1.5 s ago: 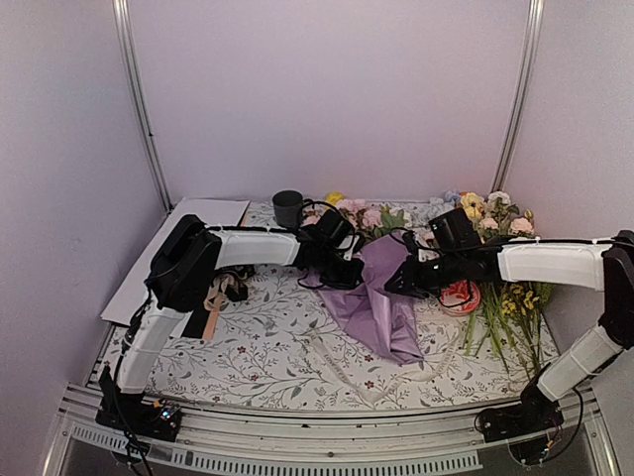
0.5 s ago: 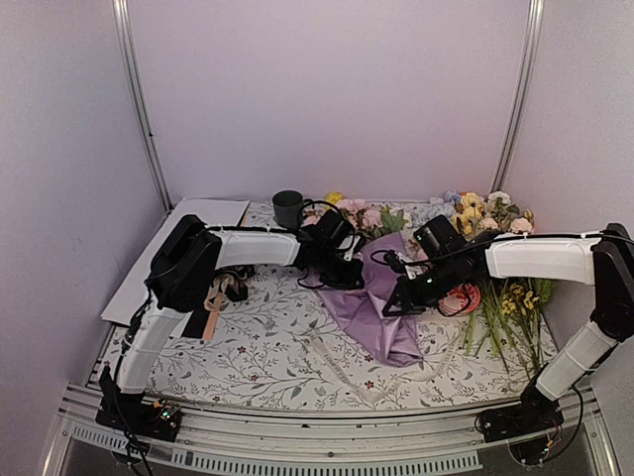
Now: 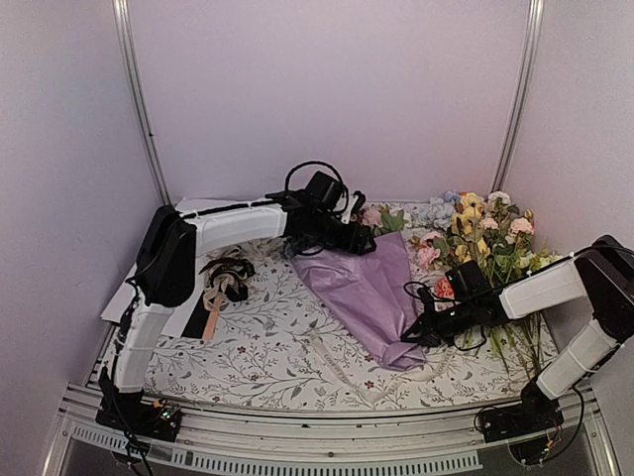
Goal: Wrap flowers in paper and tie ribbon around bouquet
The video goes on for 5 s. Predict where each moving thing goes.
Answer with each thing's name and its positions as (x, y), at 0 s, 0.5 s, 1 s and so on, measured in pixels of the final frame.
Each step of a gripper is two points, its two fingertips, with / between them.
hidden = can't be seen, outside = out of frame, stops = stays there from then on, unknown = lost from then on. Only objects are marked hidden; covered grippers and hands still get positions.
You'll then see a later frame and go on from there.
robot's left gripper: (351, 244)/(373, 248) (350, 249)/(375, 255) (348, 253)/(380, 263) (329, 215)/(347, 234) (345, 233)/(354, 249) (373, 244)/(373, 244) (375, 270)/(375, 270) (373, 271)/(373, 271) (373, 271)/(373, 271) (372, 270)/(372, 270) (360, 246)/(374, 265)
robot's right gripper: (403, 340)/(404, 340) (402, 338)/(403, 339) (395, 342)/(395, 342) (393, 343)/(393, 343) (392, 343)/(392, 343) (389, 343)/(389, 344) (390, 343)/(391, 344) (394, 294)/(416, 307) (380, 308)/(412, 319) (389, 314)/(394, 315) (391, 315)/(393, 316)

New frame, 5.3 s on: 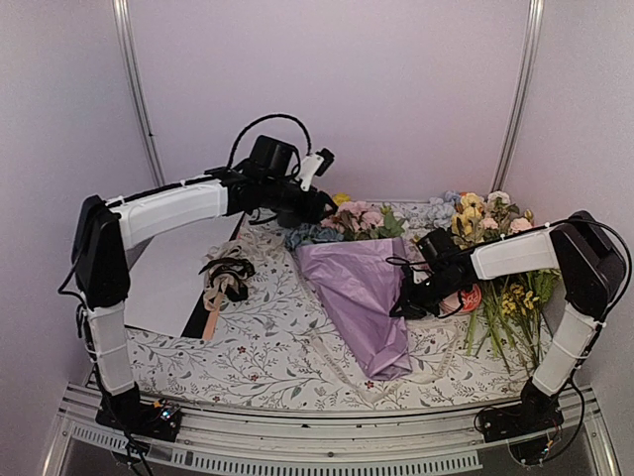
purple paper-wrapped flower bouquet: (357, 278) (357, 278) (360, 277) (357, 277) (339, 287) (328, 293) (327, 294) (322, 294) (316, 294) (310, 294) (307, 294)
cream printed ribbon: (371, 372) (371, 372) (371, 372) (368, 370) (338, 333) (315, 279) (303, 292) (290, 306) (276, 313) (261, 320) (253, 321)
robot's left gripper: (320, 203)/(334, 211) (284, 277)/(300, 277) (300, 276)/(308, 277) (288, 289)/(288, 289) (283, 253)/(283, 253) (336, 179)/(336, 179) (336, 243)/(336, 243) (219, 306)/(254, 316) (323, 314)/(348, 340) (366, 368)/(378, 415) (342, 378)/(353, 422)
robot's right gripper: (392, 315)/(393, 315) (391, 315)/(393, 316) (391, 314)/(393, 315) (391, 312)/(392, 313) (378, 318)/(379, 319) (368, 325)/(370, 326) (367, 325)/(368, 325) (361, 326)/(362, 327) (356, 328)/(357, 329) (350, 332)/(351, 333) (342, 334)/(343, 335)

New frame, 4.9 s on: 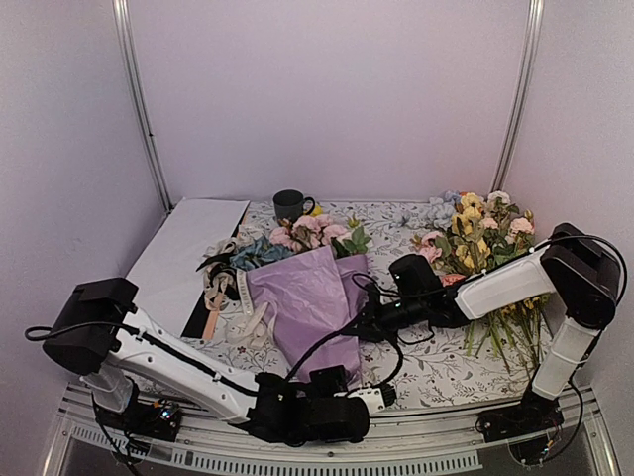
cream printed ribbon: (254, 321) (249, 322) (247, 322) (246, 322) (245, 322) (245, 322) (253, 323) (307, 326) (331, 317) (342, 306) (357, 302)
robot's left gripper: (346, 373)/(358, 416) (328, 378)/(335, 424) (333, 384)/(337, 404) (334, 392)/(334, 392) (324, 402)/(324, 402) (324, 401)/(324, 401) (322, 401)/(322, 401) (321, 401)/(321, 401) (322, 398)/(322, 398) (324, 396)/(324, 396) (328, 396)/(328, 396)
robot's right gripper: (343, 334)/(344, 335) (338, 336)/(340, 337) (336, 336)/(337, 338) (336, 339)/(339, 341) (348, 347)/(360, 352) (357, 394)/(371, 396) (361, 379)/(361, 380) (404, 303)/(405, 303) (432, 276)/(433, 276) (425, 269)/(426, 269) (435, 223)/(436, 223)

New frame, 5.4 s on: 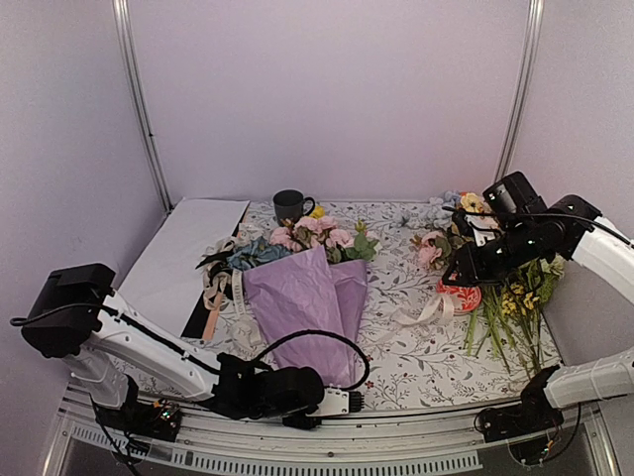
purple paper-wrapped flower bouquet: (308, 295) (309, 294) (309, 294) (314, 296) (327, 299) (335, 300) (335, 300) (335, 300) (336, 301) (339, 302) (342, 302)
cream printed ribbon: (358, 321) (357, 335) (357, 335) (358, 334) (360, 331) (357, 333) (357, 333) (350, 332) (347, 337) (347, 345) (347, 349)
robot's left gripper: (329, 396)/(329, 396) (332, 397)/(332, 397) (334, 396)/(334, 396) (334, 394)/(334, 395) (323, 343)/(332, 377) (240, 275)/(265, 284) (251, 285)/(272, 296) (256, 282)/(256, 282) (316, 214)/(316, 214) (352, 308)/(352, 308) (356, 310)/(356, 311)
robot's right gripper: (443, 279)/(457, 279) (380, 293)/(407, 292) (324, 304)/(357, 307) (343, 305)/(343, 305) (366, 313)/(366, 313) (372, 318)/(372, 318) (370, 318)/(371, 318) (371, 317)/(372, 317) (371, 317)/(372, 317) (372, 317)/(372, 317) (377, 309)/(384, 313)

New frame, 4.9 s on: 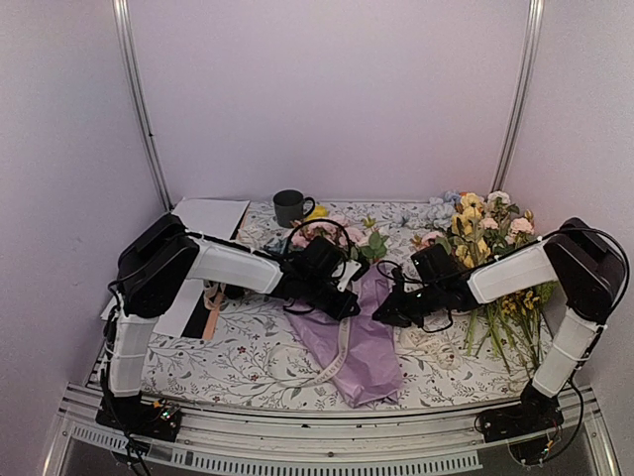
cream printed ribbon: (347, 349) (347, 349) (347, 349) (346, 342) (352, 338) (345, 349) (344, 339) (343, 328) (342, 325) (342, 329) (342, 332)
robot's left gripper: (356, 311)/(356, 311) (356, 311)/(356, 311) (355, 311)/(355, 311) (355, 311)/(355, 311) (355, 311)/(355, 311) (354, 311)/(354, 311) (355, 281)/(355, 281) (415, 283)/(415, 283) (369, 224)/(369, 224) (366, 247)/(368, 248) (341, 221)/(365, 242)
robot's right gripper: (374, 316)/(378, 318) (412, 304)/(433, 309) (439, 351)/(455, 351) (425, 292)/(425, 292) (355, 277)/(355, 277) (349, 332)/(350, 332) (356, 334)/(356, 334) stops

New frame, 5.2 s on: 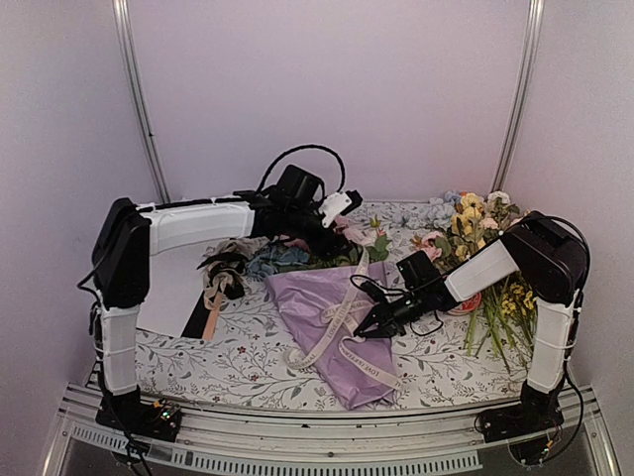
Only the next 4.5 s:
robot's left gripper: (335, 227)/(351, 249) (343, 295)/(339, 327) (337, 305)/(337, 325) (342, 306)/(341, 329) (353, 299)/(350, 326) (345, 312)/(342, 333) (339, 312)/(338, 317) (344, 312)/(344, 312) (348, 322)/(348, 322) (347, 314)/(347, 315)
robot's right gripper: (356, 335)/(357, 335) (356, 334)/(356, 334) (357, 334)/(357, 334) (357, 333)/(357, 333) (357, 333)/(357, 333) (357, 332)/(357, 333) (354, 328)/(355, 329) (352, 298)/(355, 305) (354, 300)/(360, 309) (357, 309)/(364, 317)

